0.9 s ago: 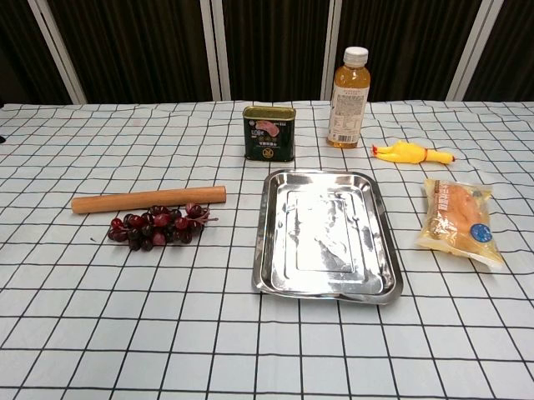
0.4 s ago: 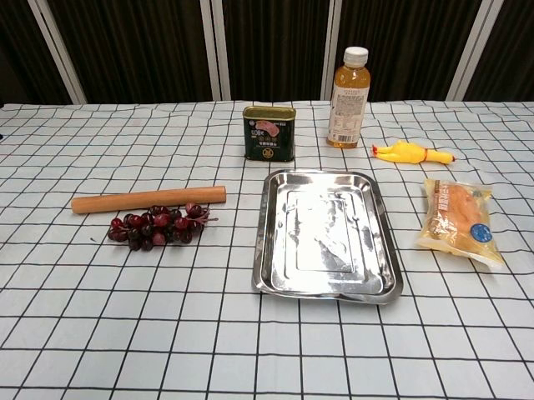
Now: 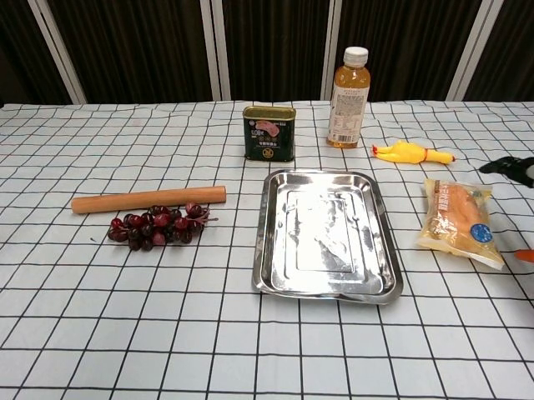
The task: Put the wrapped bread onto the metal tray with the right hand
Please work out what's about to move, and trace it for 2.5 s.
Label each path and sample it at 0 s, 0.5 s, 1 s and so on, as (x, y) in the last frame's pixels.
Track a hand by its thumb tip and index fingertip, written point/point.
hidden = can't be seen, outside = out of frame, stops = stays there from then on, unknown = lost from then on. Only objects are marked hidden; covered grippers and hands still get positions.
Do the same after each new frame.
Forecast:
wrapped bread: (459, 221) (456, 220) (448, 218) (381, 217) (312, 227) (305, 239)
right robot hand: (516, 254)/(480, 170) (483, 255)/(451, 182) (463, 240)/(440, 187) (393, 232)/(375, 188) (327, 241)/(304, 182) (325, 252)/(293, 173)

